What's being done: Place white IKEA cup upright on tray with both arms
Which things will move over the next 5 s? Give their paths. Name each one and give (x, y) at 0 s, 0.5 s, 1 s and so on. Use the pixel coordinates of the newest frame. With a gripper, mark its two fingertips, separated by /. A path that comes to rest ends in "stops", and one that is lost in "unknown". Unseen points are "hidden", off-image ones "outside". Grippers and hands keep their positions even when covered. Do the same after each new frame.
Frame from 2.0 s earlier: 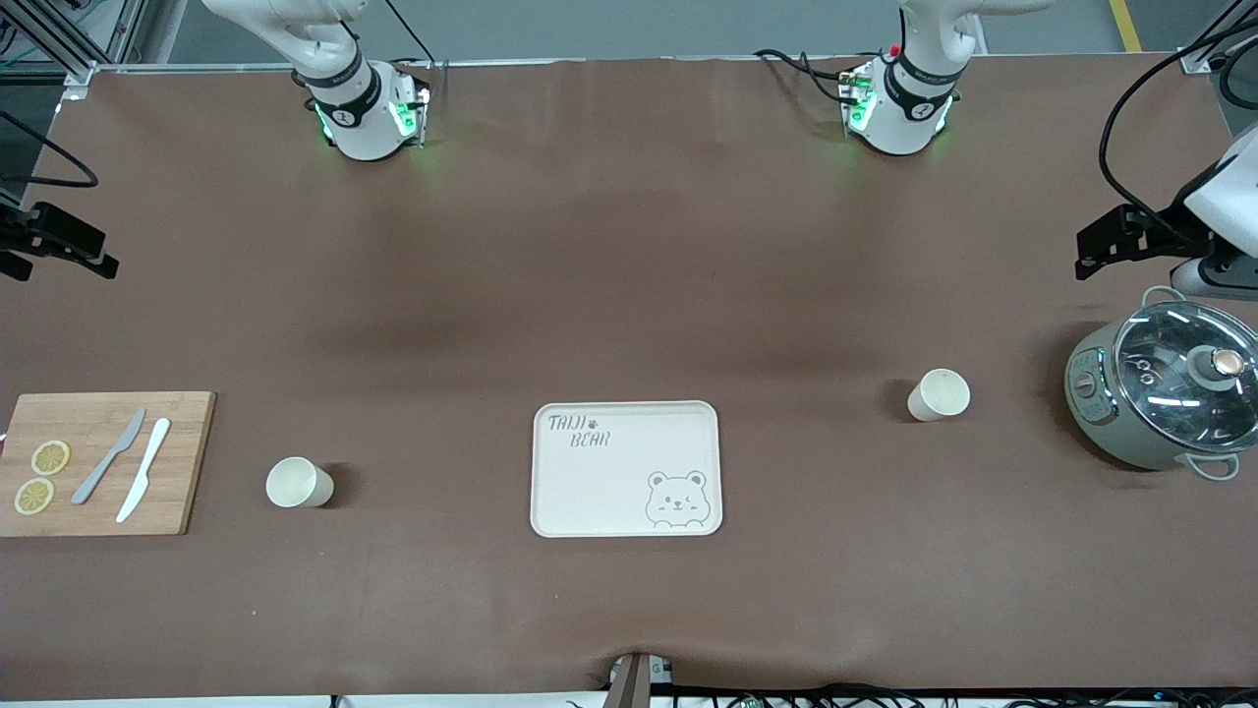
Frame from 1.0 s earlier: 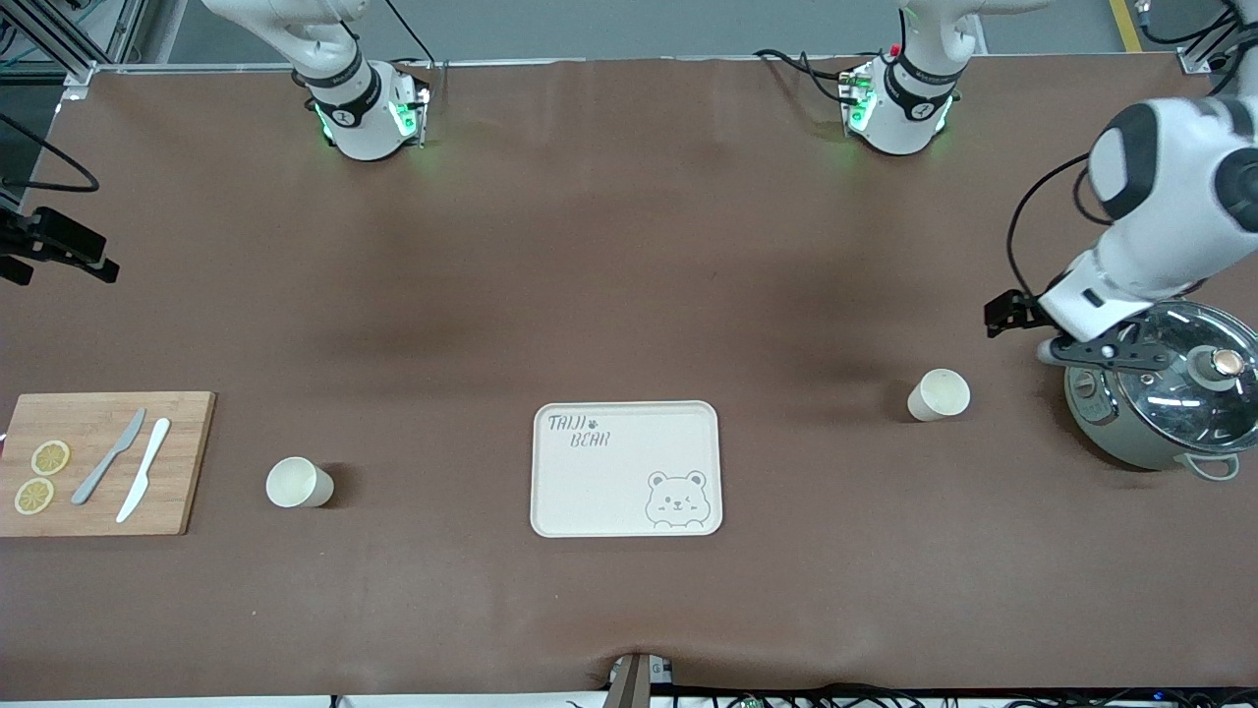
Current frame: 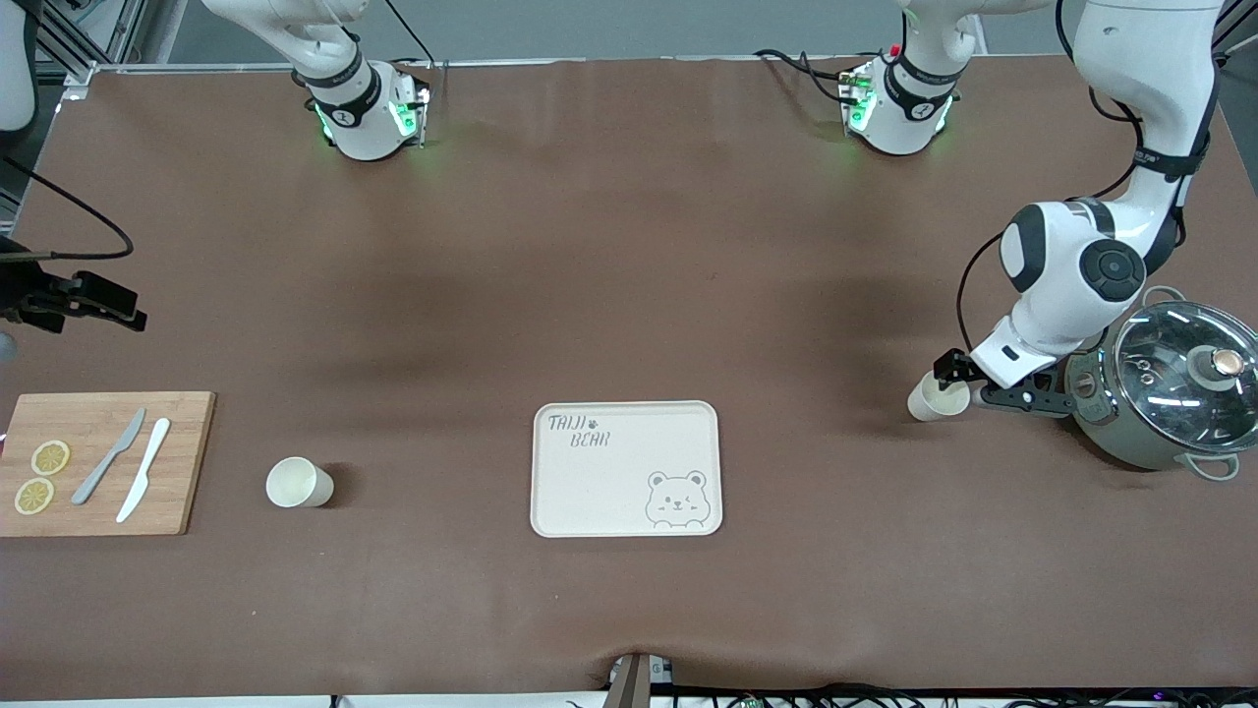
white cup: (940, 395) (940, 395) (940, 398) (928, 415) (869, 436) (773, 443) (693, 446) (675, 449) stops
robot's left gripper: (944, 385)/(999, 392) (938, 399)/(992, 406) (944, 405)/(969, 408) (955, 423)/(958, 424) (880, 444)/(883, 444) (787, 448)/(790, 446) (705, 444)/(708, 443) (684, 451)/(687, 450) (687, 451)/(690, 450) (682, 455)/(706, 444) (688, 446)/(740, 422)
robot's right gripper: (66, 326)/(141, 323) (111, 380)/(180, 379) (137, 446)/(203, 445) (190, 466)/(246, 467) (209, 471)/(263, 472) (221, 481)/(274, 482) (228, 489)/(281, 490) (236, 490)/(289, 490) (241, 490)/(293, 490) (255, 491)/(287, 492) (271, 492)/(275, 492)

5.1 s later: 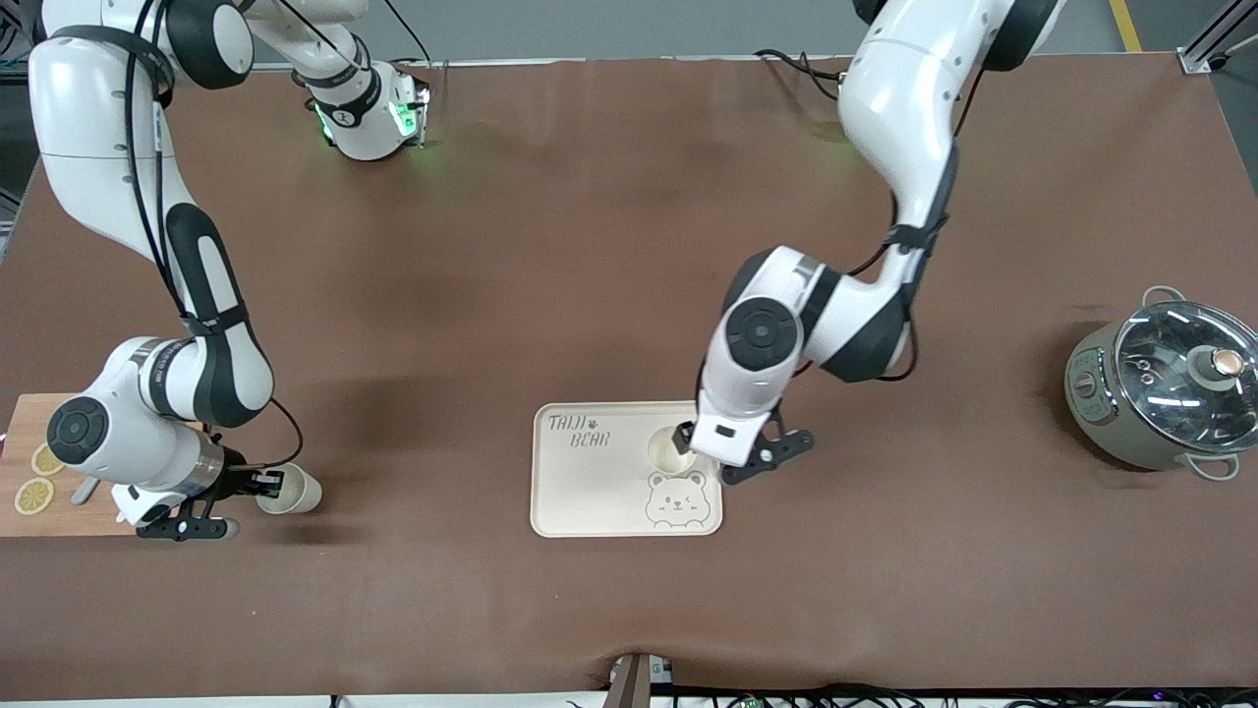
white cup: (287, 488) (289, 486) (320, 472) (417, 467) (494, 461) (533, 468) (552, 464) (563, 462) (569, 461) stops
robot's left gripper: (698, 446)/(751, 422) (863, 467)/(926, 449) (1004, 469)/(1068, 464) (1093, 445)/(1169, 442) (1076, 288)/(1162, 296) (1064, 267)/(1152, 276) (1054, 258)/(1139, 268) (1061, 268)/(1145, 279) (1062, 275)/(1145, 287) (1083, 281)/(1170, 291) (1076, 288)/(1162, 299)
robot's right gripper: (273, 492)/(275, 492) (276, 488)/(278, 488) (306, 470)/(308, 470) (405, 458)/(407, 459) (482, 453)/(484, 454) (525, 462)/(527, 463) (542, 460)/(544, 461) (555, 456)/(557, 457) (559, 454)/(561, 455) (561, 455)/(565, 457) (543, 447)/(582, 464)

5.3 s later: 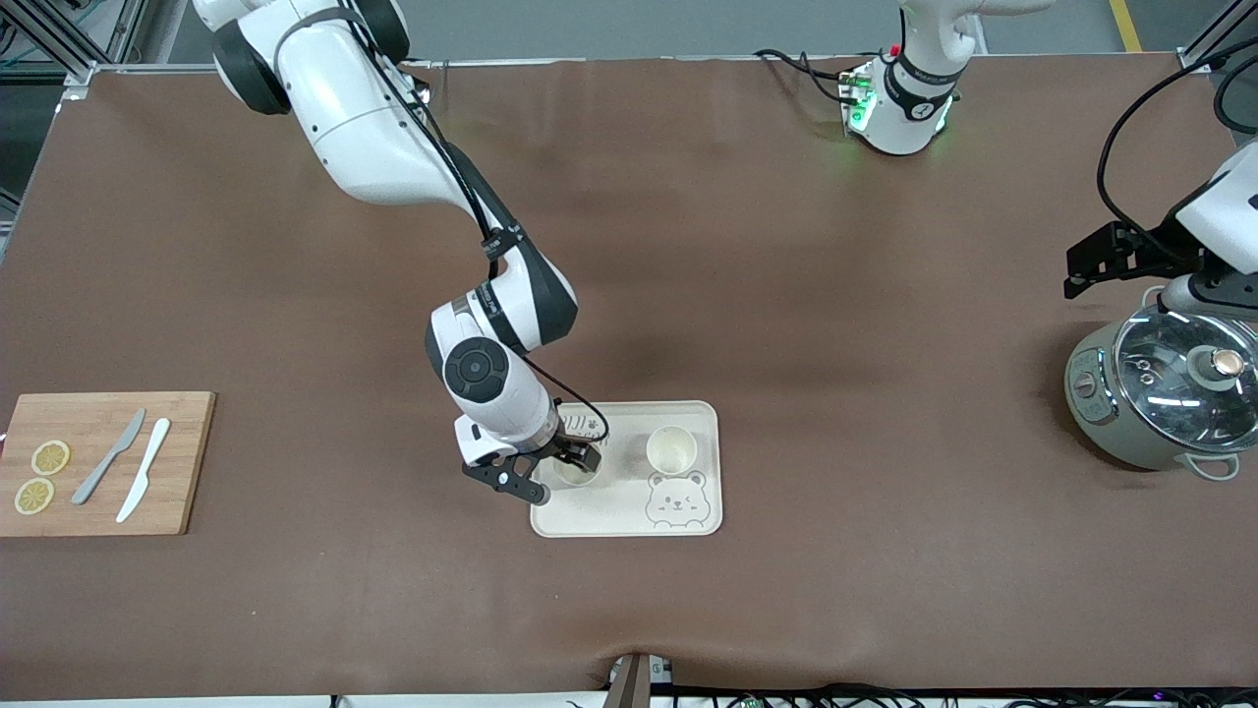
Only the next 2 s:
robot's right gripper: (538, 446)/(586, 465) (507, 404)/(564, 420) (387, 300)/(457, 312) (151, 246)/(229, 244) (42, 271)/(122, 270)

